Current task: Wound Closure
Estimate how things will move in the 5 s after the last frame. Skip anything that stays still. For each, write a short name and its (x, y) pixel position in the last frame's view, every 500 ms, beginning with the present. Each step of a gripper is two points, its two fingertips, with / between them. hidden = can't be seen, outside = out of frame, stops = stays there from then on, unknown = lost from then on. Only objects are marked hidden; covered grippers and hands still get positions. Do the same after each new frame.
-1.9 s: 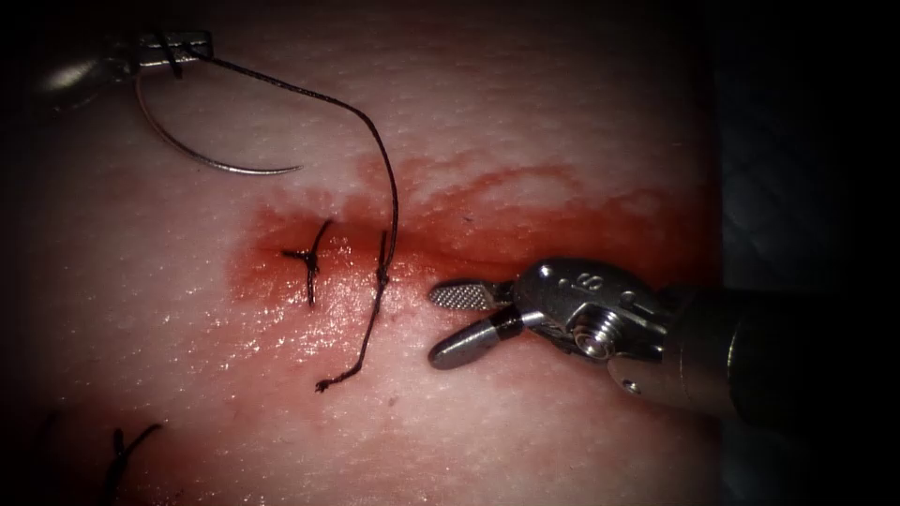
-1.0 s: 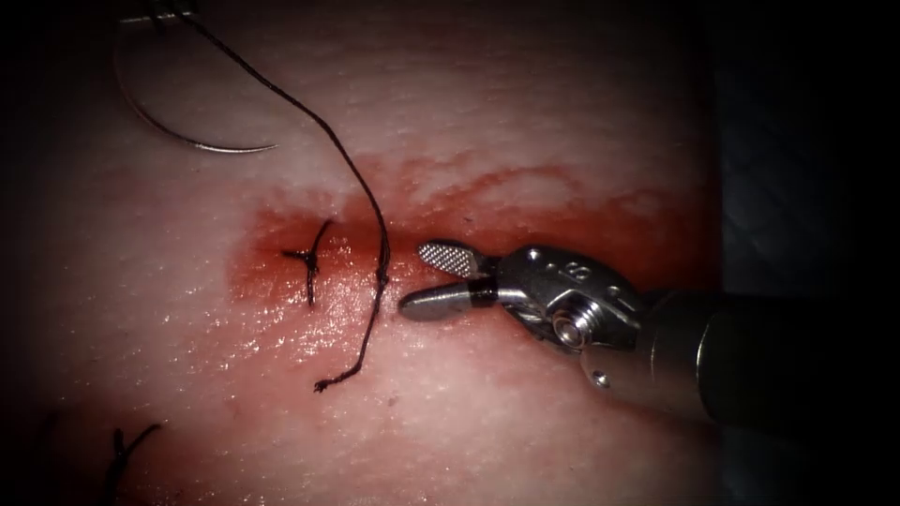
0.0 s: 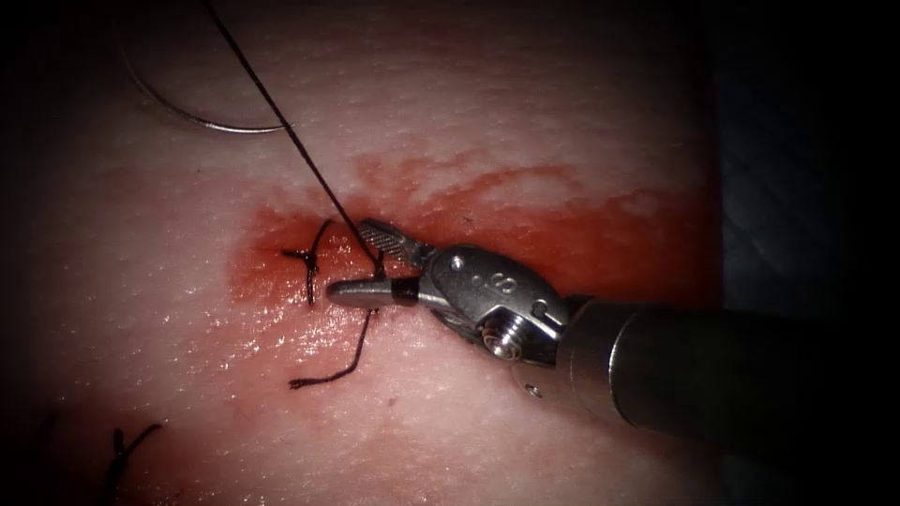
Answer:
curved needle with black thread: (250, 107) (252, 107) (254, 107) (256, 107) (258, 107) (255, 107) (251, 107) (279, 94) (368, 76) (419, 65) (585, 48)
right gripper: (360, 225)/(328, 292) (350, 207)/(314, 274) (337, 194)/(302, 257) (314, 202)/(292, 241) (291, 211)/(283, 225) (317, 205)/(300, 238) (355, 197)/(324, 259) (411, 219)/(381, 292) (519, 254)/(492, 330) (502, 253)/(474, 327) (505, 261)/(477, 339)

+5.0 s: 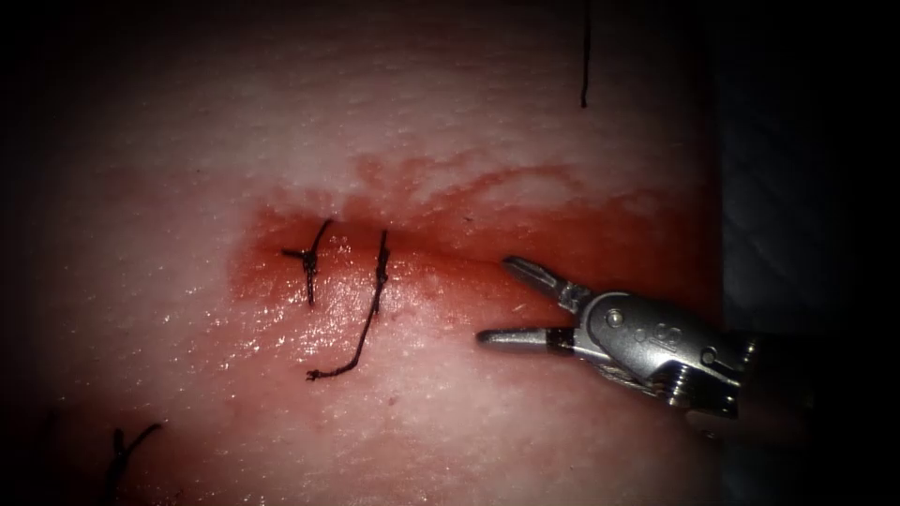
curved needle with black thread: (585, 48) (537, 84) (505, 125) (469, 153) (408, 147) (346, 126) (329, 126) (315, 125) stops
left gripper: outside (526, 3)/(526, 15) (481, 40)/(482, 61) (400, 78)/(402, 134) (325, 90)/(327, 175) (273, 119)/(276, 173) (196, 82)/(203, 142) (142, 59)/(151, 122) (179, 93)/(184, 148) (215, 126)/(217, 174) (212, 233)/(210, 288)
right gripper: (505, 261)/(477, 339) (514, 266)/(486, 344) (519, 268)/(491, 346) (520, 268)/(493, 346) (515, 270)/(488, 348) (503, 274)/(475, 354) (495, 278)/(466, 360) (489, 276)/(460, 359) (496, 253)/(468, 333) (502, 229)/(477, 308) (495, 229)/(475, 312)

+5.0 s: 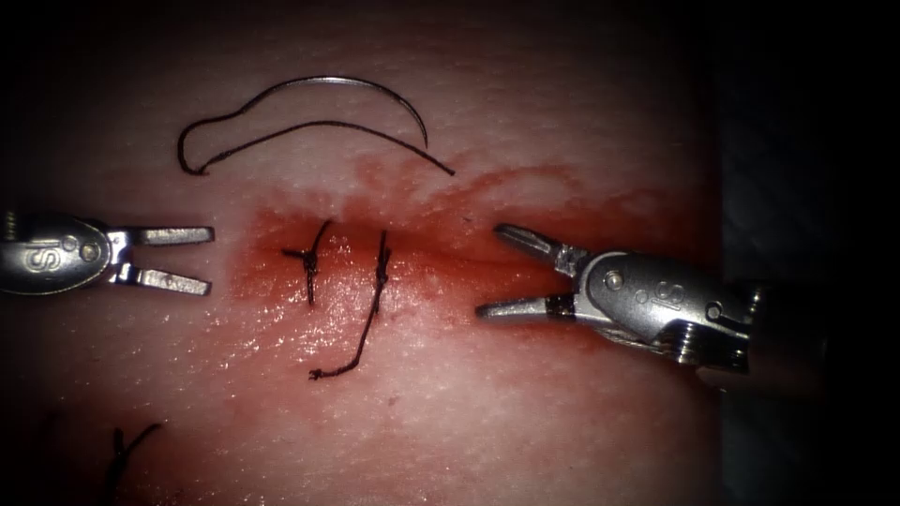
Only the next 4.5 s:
black suture knot tail: (360, 337) (360, 337) (360, 337) (360, 337) (360, 337) (360, 337) (358, 329) (354, 316) (347, 294) (342, 277)
left gripper: (212, 233)/(210, 288) (232, 257)/(231, 353) (263, 291)/(262, 396) (297, 311)/(295, 416) (324, 330)/(324, 398) (340, 343)/(342, 391) (340, 332)/(340, 360) (339, 313)/(338, 330) (336, 285)/(335, 302) (333, 263)/(333, 280)
right gripper: (495, 229)/(475, 312) (495, 238)/(478, 322) (494, 240)/(478, 326) (492, 247)/(477, 332) (491, 247)/(476, 332) (491, 247)/(475, 332) (486, 254)/(474, 340) (483, 259)/(474, 347) stops

